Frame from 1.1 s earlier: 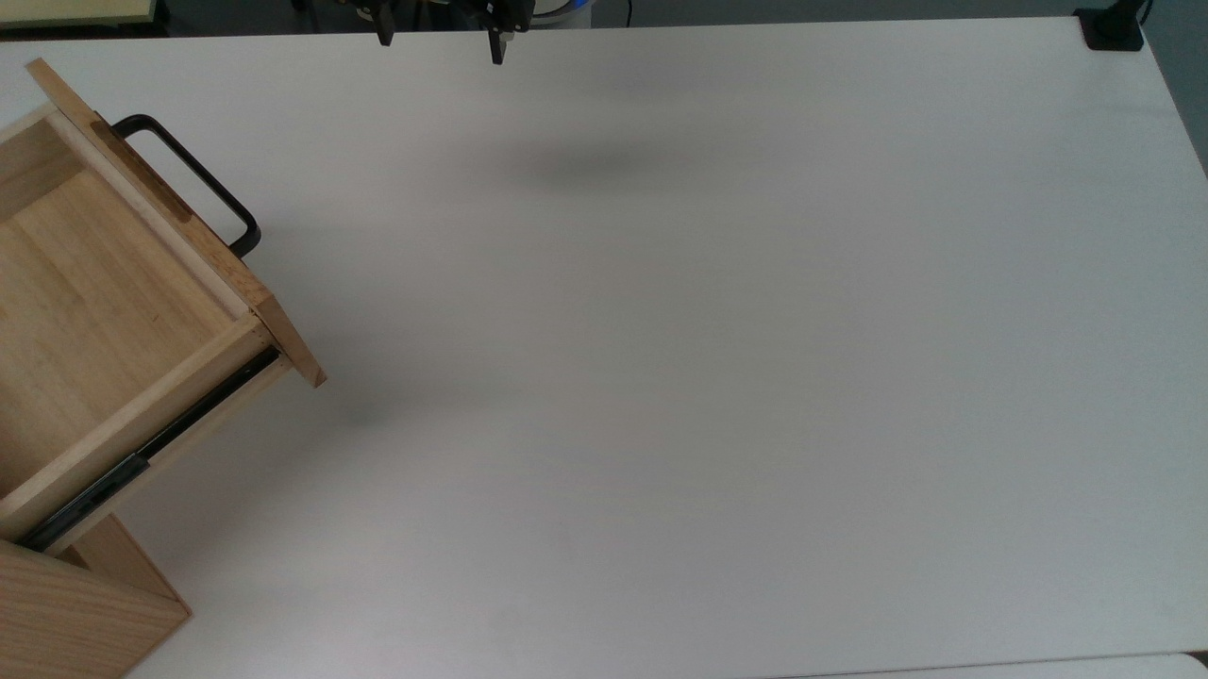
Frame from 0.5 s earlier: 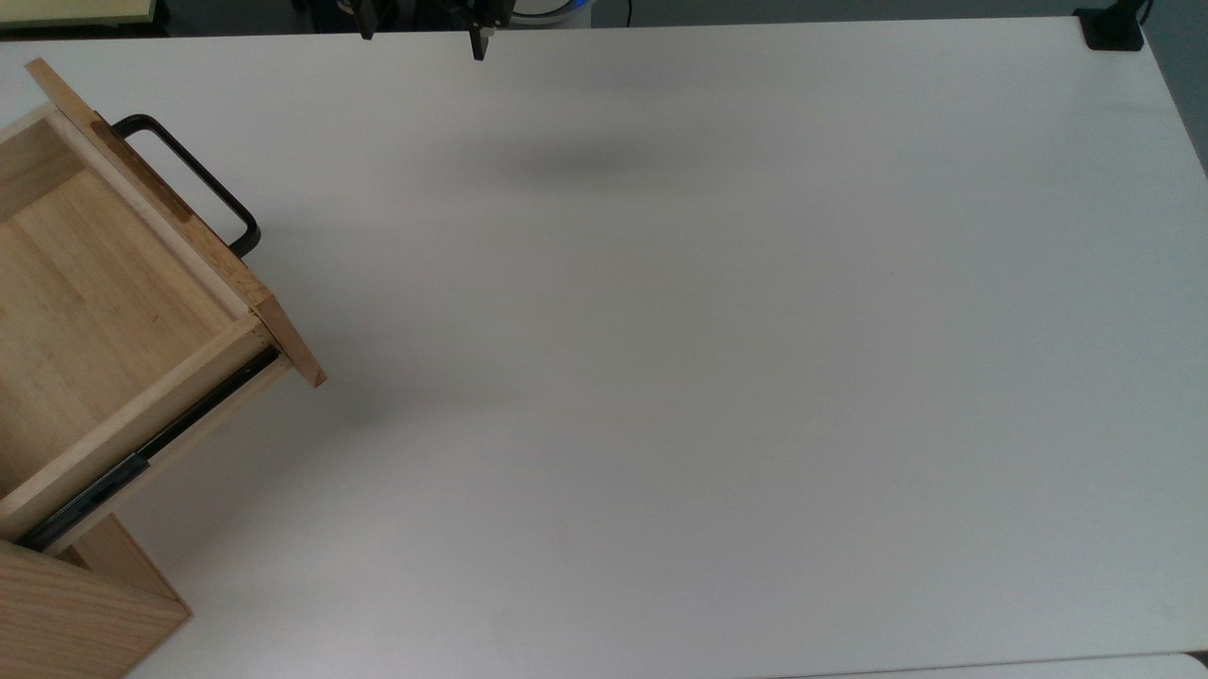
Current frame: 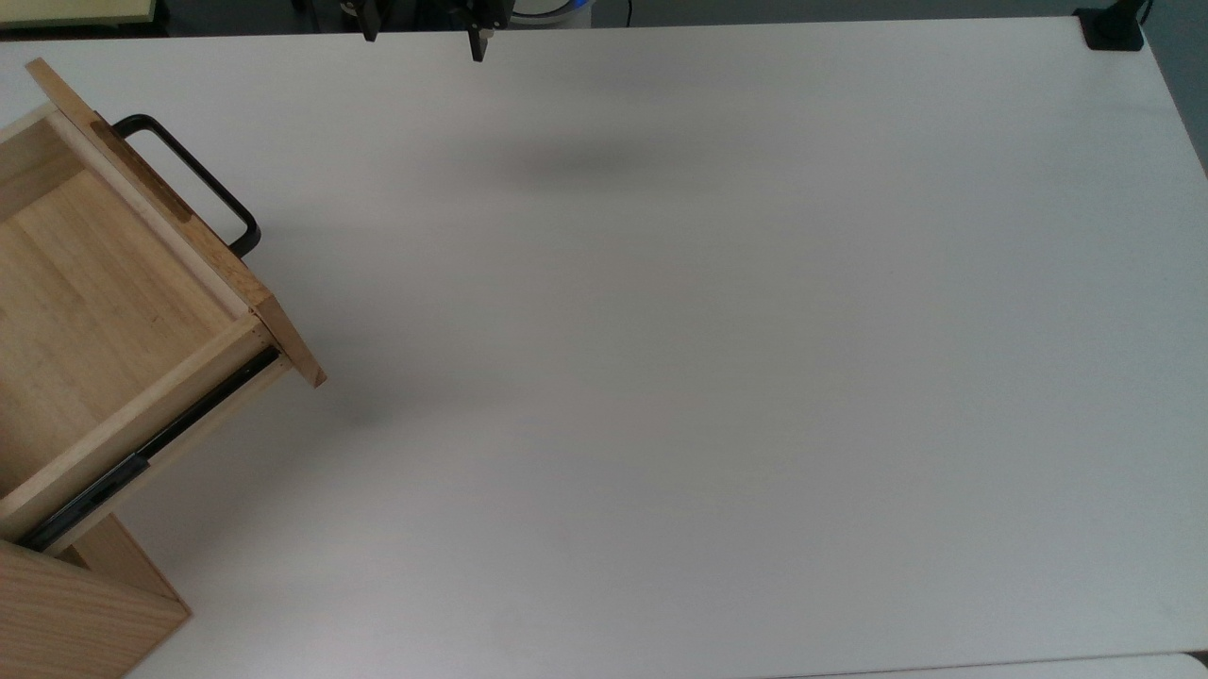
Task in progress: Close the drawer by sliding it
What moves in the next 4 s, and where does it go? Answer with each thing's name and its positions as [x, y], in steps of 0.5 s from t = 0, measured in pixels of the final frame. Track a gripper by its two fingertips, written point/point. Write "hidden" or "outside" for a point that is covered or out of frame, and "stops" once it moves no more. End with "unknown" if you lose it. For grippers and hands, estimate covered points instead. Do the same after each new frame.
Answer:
wooden drawer with black handle: [117, 309] [117, 309] [117, 309] [82, 351] [35, 448] [16, 509] stops
gripper: [382, 36]/[479, 58] [430, 67]/[446, 76] [354, 184]/[355, 185] [206, 255]/[207, 256] [34, 301]/[34, 301] outside outside [176, 214]/[193, 230] [299, 82]/[395, 114]

